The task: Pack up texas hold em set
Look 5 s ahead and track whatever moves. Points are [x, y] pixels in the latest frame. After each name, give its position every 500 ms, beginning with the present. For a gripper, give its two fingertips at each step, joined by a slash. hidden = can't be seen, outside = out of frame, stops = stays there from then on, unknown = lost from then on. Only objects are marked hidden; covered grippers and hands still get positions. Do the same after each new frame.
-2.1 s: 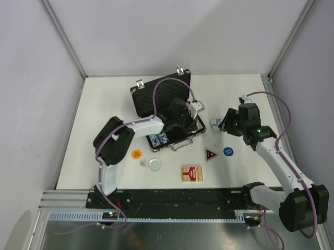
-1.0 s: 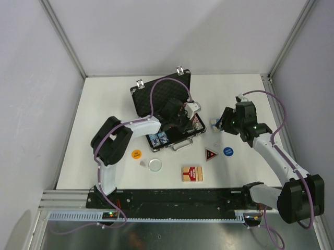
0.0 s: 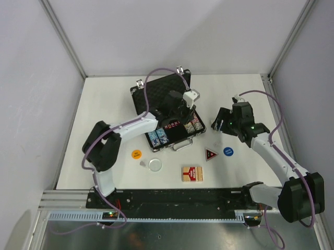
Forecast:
red card box: [192, 174] [192, 174] [192, 174] [192, 174] [192, 174] [192, 174] [192, 174] [189, 163] [181, 142] [177, 127] [177, 127]
robot's left gripper: [190, 115]/[193, 118] [171, 95]/[187, 104] [145, 99]/[162, 103] [169, 125]/[179, 139] [187, 156]/[190, 174] [190, 163]/[191, 181] [191, 165]/[192, 181] [188, 159]/[190, 171] [176, 126]/[182, 136] [172, 120]/[178, 130] [174, 121]/[180, 130]
robot's right gripper: [212, 126]/[224, 129] [200, 135]/[216, 135] [194, 144]/[211, 142] [206, 140]/[222, 144] [223, 136]/[237, 144] [225, 143]/[239, 151] [225, 143]/[239, 152] [226, 143]/[239, 152] [224, 142]/[237, 150] [222, 142]/[235, 150] [221, 142]/[234, 150]

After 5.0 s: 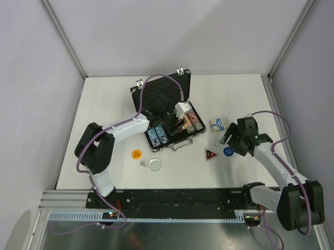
blue card box: [220, 124] [220, 124] [220, 124] [220, 124] [220, 124] [220, 124] [220, 124] [220, 124] [220, 124] [219, 124] [215, 115]
robot's left gripper: [174, 121]/[180, 130] [174, 125]/[179, 134] [173, 128]/[178, 137] [172, 126]/[179, 137] [173, 122]/[179, 132] [196, 110]/[203, 123] [217, 114]/[224, 127] [216, 118]/[223, 132] [217, 119]/[223, 131] [216, 121]/[220, 131] [211, 111]/[216, 121]
robot's right gripper: [221, 142]/[234, 150] [221, 141]/[234, 149] [222, 141]/[234, 149] [222, 142]/[234, 150] [222, 142]/[234, 149] [227, 132]/[238, 141] [243, 127]/[252, 138] [249, 130]/[258, 142] [249, 135]/[259, 147] [249, 135]/[259, 147] [247, 135]/[256, 147]

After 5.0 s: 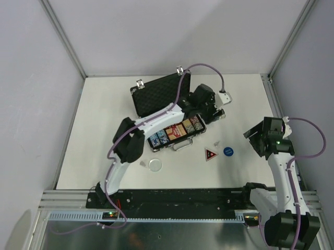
blue card box: [215, 114] [190, 113] [176, 115] hidden hidden [170, 118] stops
robot's left gripper: [210, 109]/[216, 119] [185, 109]/[192, 119] [167, 114]/[174, 122] [165, 110]/[171, 118] [165, 111]/[171, 119] [164, 114]/[170, 122] [165, 113]/[171, 122] [165, 113]/[171, 122] [165, 110]/[171, 121] [166, 107]/[172, 116] [164, 111]/[169, 116]
robot's right gripper: [246, 135]/[255, 147] [237, 131]/[246, 142] [235, 130]/[244, 141] [236, 130]/[244, 141] [237, 130]/[246, 141] [237, 130]/[246, 141] [237, 131]/[246, 141] [237, 131]/[246, 142] [237, 132]/[245, 142] [235, 132]/[244, 142] [229, 133]/[240, 141]

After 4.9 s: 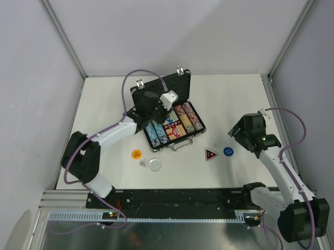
robot's left gripper: [165, 112]/[169, 116] [145, 109]/[161, 117] [142, 119]/[158, 123] [139, 119]/[155, 123] [137, 118]/[154, 122] stops
robot's right gripper: [230, 132]/[241, 141] [214, 142]/[229, 148] [205, 155]/[223, 158] [204, 154]/[221, 157] [204, 152]/[219, 153] [203, 153]/[217, 153] [203, 152]/[218, 153] [203, 153]/[218, 154] [203, 154]/[217, 155] [204, 154]/[218, 155] [202, 155]/[213, 155]

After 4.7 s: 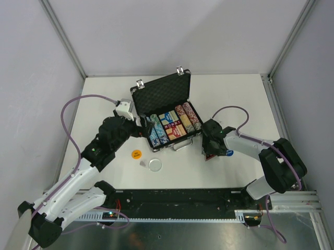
red and black triangle marker: [210, 154] [201, 153] [180, 132] [170, 122] stops
robot's left gripper: [136, 118]/[153, 122] [134, 118]/[151, 121] [128, 116]/[146, 119] stops
robot's right gripper: [205, 154]/[217, 155] [196, 153]/[208, 152] [175, 131]/[186, 130] [165, 121]/[175, 119] [163, 121]/[177, 119] [171, 121]/[187, 119] [209, 141]/[227, 143] [222, 149]/[237, 156] [223, 151]/[236, 157] [226, 148]/[236, 152] [224, 147]/[235, 152]

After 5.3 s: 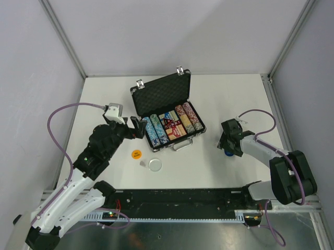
blue round button: [229, 152] [228, 152] [220, 149] [195, 136] [176, 128] [173, 129] hidden [173, 130] stops
robot's left gripper: [128, 118]/[146, 120] [128, 118]/[146, 120] [128, 118]/[146, 120] [127, 117]/[145, 120] [126, 117]/[144, 120] [126, 117]/[144, 120] [126, 117]/[144, 119] [122, 117]/[140, 119] [113, 118]/[131, 117] stops
robot's right gripper: [222, 148]/[234, 153] [224, 149]/[232, 152] [217, 147]/[225, 149] [190, 131]/[199, 132] [171, 126]/[180, 126] [169, 128]/[177, 126] [167, 130]/[180, 128] [160, 146]/[173, 140] [150, 173]/[163, 161] [151, 172]/[164, 161] [151, 167]/[161, 159]

